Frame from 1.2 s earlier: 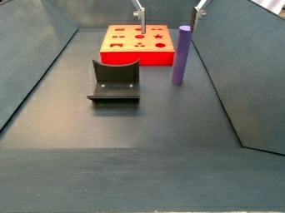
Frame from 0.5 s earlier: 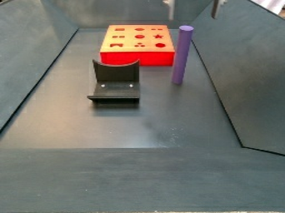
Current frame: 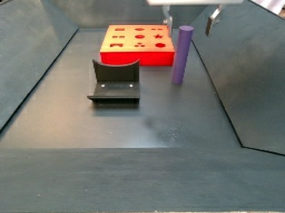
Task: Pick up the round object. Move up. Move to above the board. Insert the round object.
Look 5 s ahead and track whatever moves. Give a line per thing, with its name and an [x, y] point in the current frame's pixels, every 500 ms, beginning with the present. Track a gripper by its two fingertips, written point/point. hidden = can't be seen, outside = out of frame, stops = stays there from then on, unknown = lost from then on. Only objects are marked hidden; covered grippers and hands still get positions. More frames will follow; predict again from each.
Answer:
purple cylinder: [182, 55] [185, 55] [185, 53] [187, 41] [188, 29] [180, 14] [173, 5] hidden hidden hidden hidden
gripper: [171, 36]/[204, 35] [179, 38]/[194, 37] [179, 36]/[194, 36] [180, 30]/[195, 30] [183, 6]/[199, 7] outside outside outside outside outside outside

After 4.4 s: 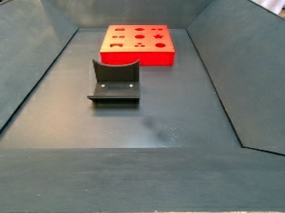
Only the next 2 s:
gripper: outside outside outside outside [133, 6]/[144, 7]

